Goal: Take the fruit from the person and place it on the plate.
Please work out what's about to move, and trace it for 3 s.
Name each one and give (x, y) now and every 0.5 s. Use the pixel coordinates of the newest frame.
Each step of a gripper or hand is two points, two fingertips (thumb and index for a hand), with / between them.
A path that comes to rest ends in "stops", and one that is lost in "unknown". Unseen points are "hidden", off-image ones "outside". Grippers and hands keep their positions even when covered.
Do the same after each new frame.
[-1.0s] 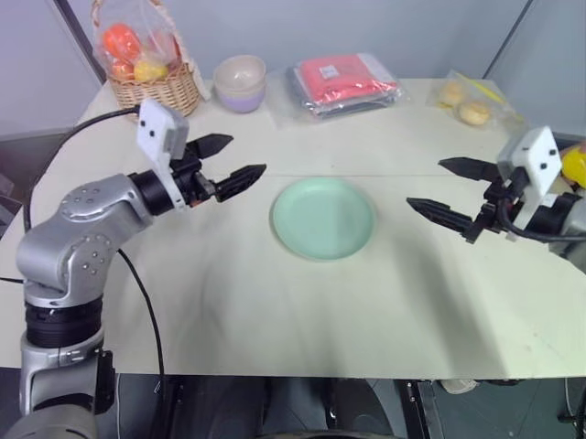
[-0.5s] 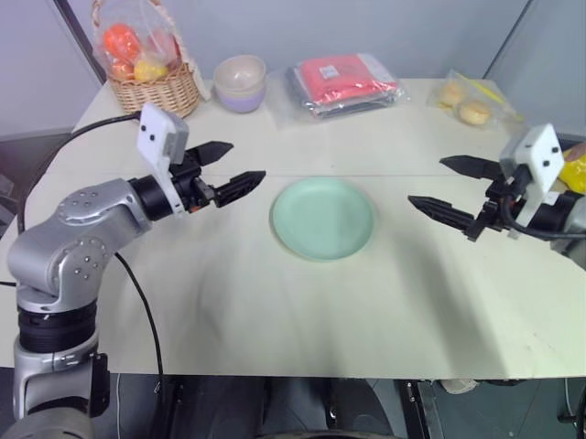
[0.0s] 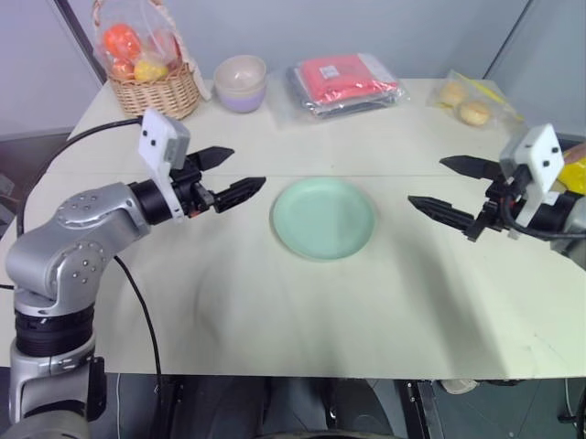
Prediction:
yellow pear: (578, 174) (491, 146) (385, 108) (378, 102) (375, 100) (376, 95) (340, 175)
left gripper: (234, 150)/(266, 178) (238, 149)/(269, 177) (241, 146)/(272, 176) stops
right gripper: (439, 160)/(407, 197) (439, 158)/(407, 195) (439, 156)/(407, 193) (397, 115)/(360, 131) (388, 112)/(352, 122) (381, 112)/(356, 120) (349, 185)/(329, 196)
human hand: (564, 161)/(563, 155) (475, 134)/(470, 126) (368, 97)/(356, 88) (362, 93)/(348, 86) (360, 94)/(345, 87) (359, 73)/(342, 86) (516, 159)/(506, 157)

